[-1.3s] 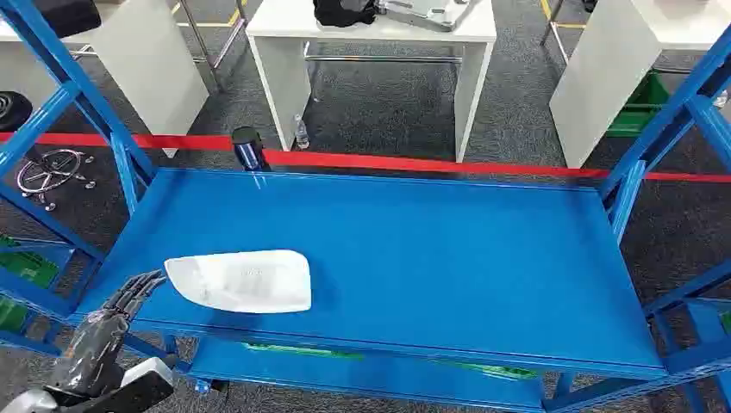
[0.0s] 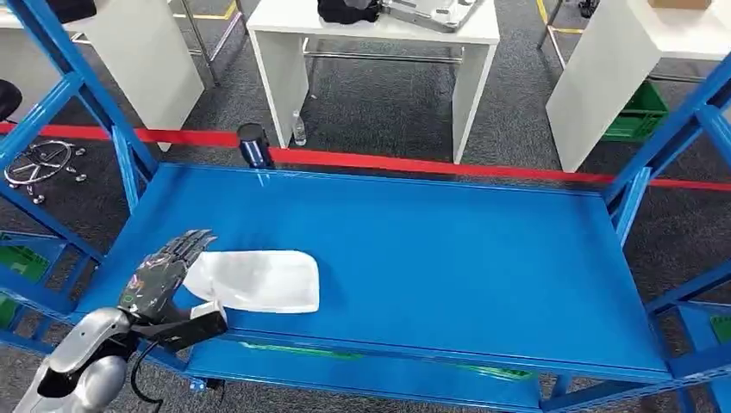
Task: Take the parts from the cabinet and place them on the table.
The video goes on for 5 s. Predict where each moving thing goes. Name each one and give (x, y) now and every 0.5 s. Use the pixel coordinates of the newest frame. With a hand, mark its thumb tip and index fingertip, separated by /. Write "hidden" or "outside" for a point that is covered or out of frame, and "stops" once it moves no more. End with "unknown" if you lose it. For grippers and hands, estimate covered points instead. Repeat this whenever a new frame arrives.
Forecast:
white plastic mirror cover: (251, 281) (258, 282) (264, 283) (266, 283) (255, 280) (254, 278) (260, 277) stops
left robot hand: (200, 281)/(217, 237) (211, 280)/(229, 234) (223, 280)/(241, 230) (233, 280)/(252, 228) (240, 278)/(259, 230) (242, 278)/(261, 231) (245, 278)/(263, 230) (251, 280)/(269, 228) (255, 281)/(272, 219) (265, 277)/(275, 207) (274, 284)/(283, 210)

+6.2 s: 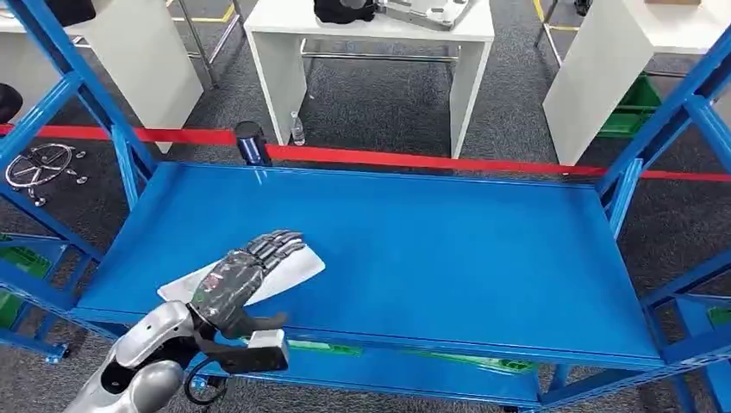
white plastic mirror cover: (252, 273) (249, 272) (258, 270) (251, 268) (245, 263) (245, 254) (248, 249) (254, 247) (235, 268) (177, 325) (150, 351)
left robot hand: (286, 318)/(306, 244) (241, 302)/(259, 245) (220, 299)/(238, 250) (212, 296)/(229, 250) (211, 290)/(224, 256) (215, 283)/(222, 267) (217, 273)/(220, 263) (216, 261)/(219, 249) (200, 264)/(203, 253) (162, 291)/(165, 284) (135, 309)/(139, 303)

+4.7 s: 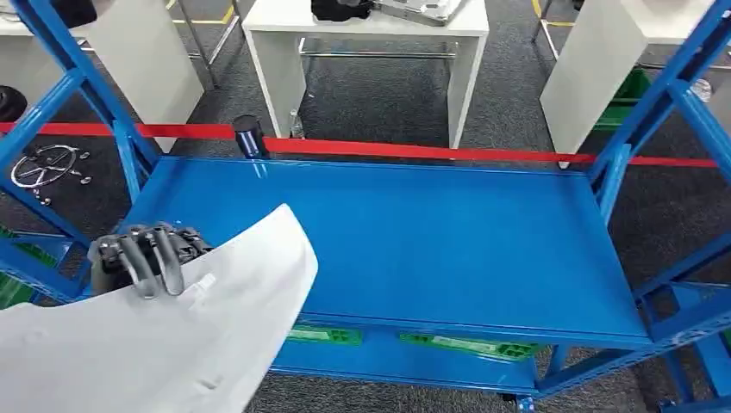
white plastic mirror cover: (154, 348) (148, 358) (155, 381) (170, 382) (175, 364) (171, 332) (172, 303) (175, 315) (180, 330) (195, 350) (207, 349)
left robot hand: (146, 302)/(150, 297) (124, 320)/(126, 315) (108, 351)/(106, 350) (127, 355)/(128, 354) (153, 333)/(157, 329) (182, 294)/(191, 287) (203, 263)/(215, 256) (209, 267)/(220, 260) (215, 273)/(227, 266) (223, 286)/(235, 278) (233, 287)/(246, 279)

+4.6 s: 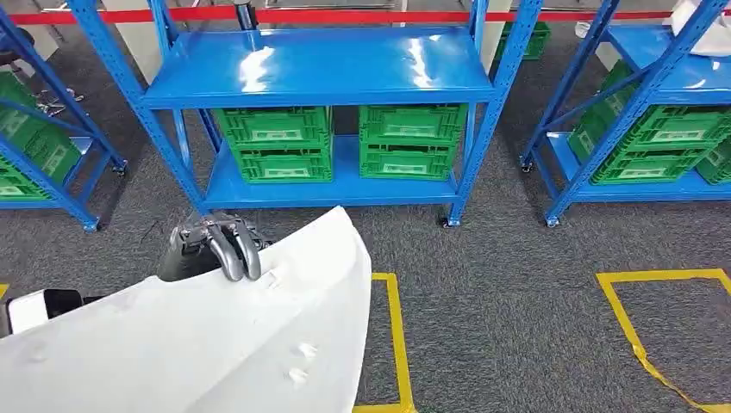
white plastic mirror cover: (196, 351) (210, 349) (216, 345) (223, 341) (230, 342) (236, 345) (242, 346) (253, 347) (245, 362) (238, 383) (229, 391)
left robot hand: (223, 287)/(235, 280) (236, 287)/(248, 279) (244, 282)/(257, 274) (251, 280)/(263, 272) (257, 282)/(268, 274) (260, 284)/(271, 276) (264, 283)/(275, 275) (267, 287)/(277, 280) (266, 294)/(278, 287) (269, 309)/(281, 302) (268, 314)/(281, 308)

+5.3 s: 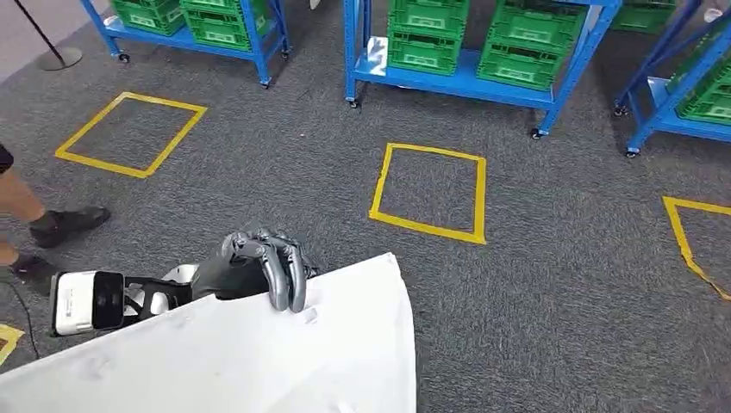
white plastic mirror cover: (223, 394) (217, 405) (219, 408) (219, 408) (225, 408) stops
left robot hand: (267, 315)/(280, 309) (258, 335)/(271, 333) (265, 345)/(276, 343) (277, 341)/(290, 340) (288, 337)/(301, 336) stops
human hand: outside outside outside (64, 71)/(62, 80) (143, 48)/(140, 57) (218, 34)/(214, 43) (287, 25)/(281, 32) (331, 23)/(326, 28) (387, 24)/(381, 28) (445, 31)/(439, 34) (493, 40)/(487, 42)

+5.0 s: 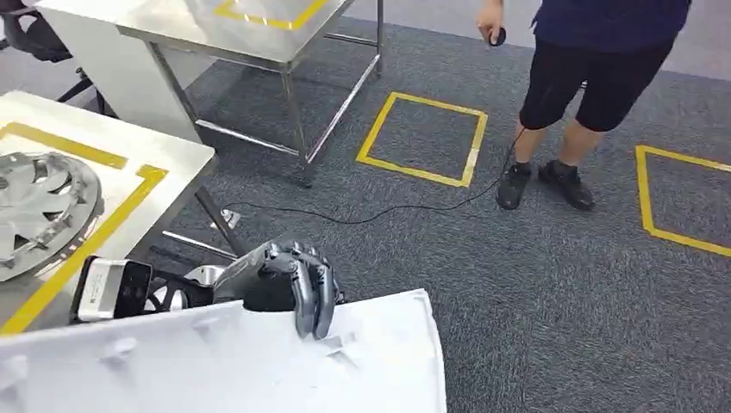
white plastic mirror cover: (226, 403) (226, 406) (224, 403) (224, 405) (228, 401) (233, 398) (233, 398) (231, 398) (223, 397) (236, 397) (251, 390)
left robot hand: (291, 337)/(304, 335) (292, 341)/(305, 340) (291, 340)/(303, 339) (290, 341)/(303, 340) (292, 336)/(305, 334) (289, 331)/(302, 330) (286, 327)/(299, 326) (284, 325)/(297, 323) (280, 321)/(292, 319) (286, 320)/(299, 318) (288, 316)/(300, 314)
human hand: (493, 40)/(487, 42) (555, 52)/(548, 53) (604, 72)/(597, 70) (663, 88)/(656, 84) outside outside outside outside outside outside outside

